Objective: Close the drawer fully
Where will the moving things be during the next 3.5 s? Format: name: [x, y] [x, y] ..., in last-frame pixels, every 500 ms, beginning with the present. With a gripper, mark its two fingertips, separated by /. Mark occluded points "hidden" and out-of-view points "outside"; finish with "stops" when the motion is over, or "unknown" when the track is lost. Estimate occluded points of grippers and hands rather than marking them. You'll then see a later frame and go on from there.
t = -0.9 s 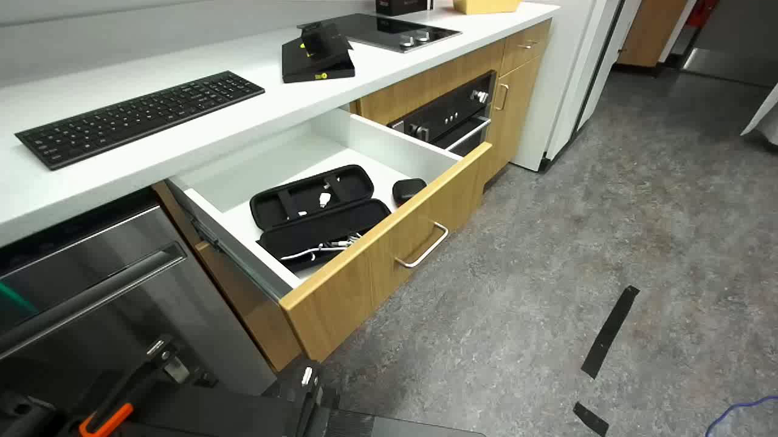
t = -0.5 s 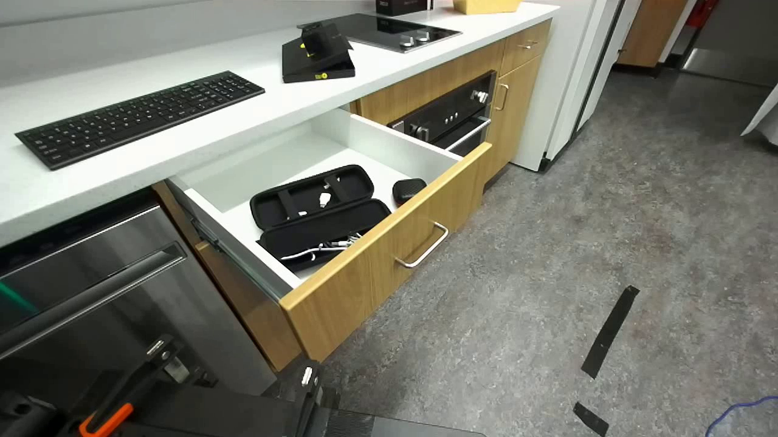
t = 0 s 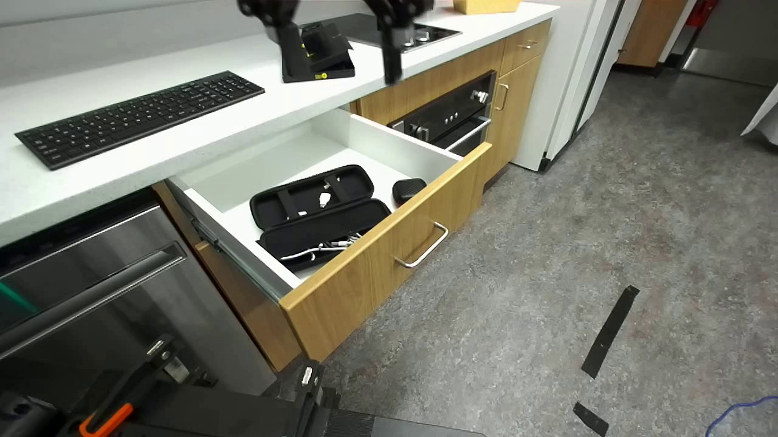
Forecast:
wooden drawer with metal handle: [343, 227] [343, 227] [343, 227] [343, 227] [331, 220] [309, 206] [276, 183] [265, 174]
black two-finger gripper: [299, 76]/[393, 83] [383, 148]/[466, 168] [428, 177]/[497, 199] [469, 203]/[525, 226] [447, 224]/[486, 247] [410, 221]/[439, 242] [340, 186]/[367, 200] [307, 178]/[335, 188]

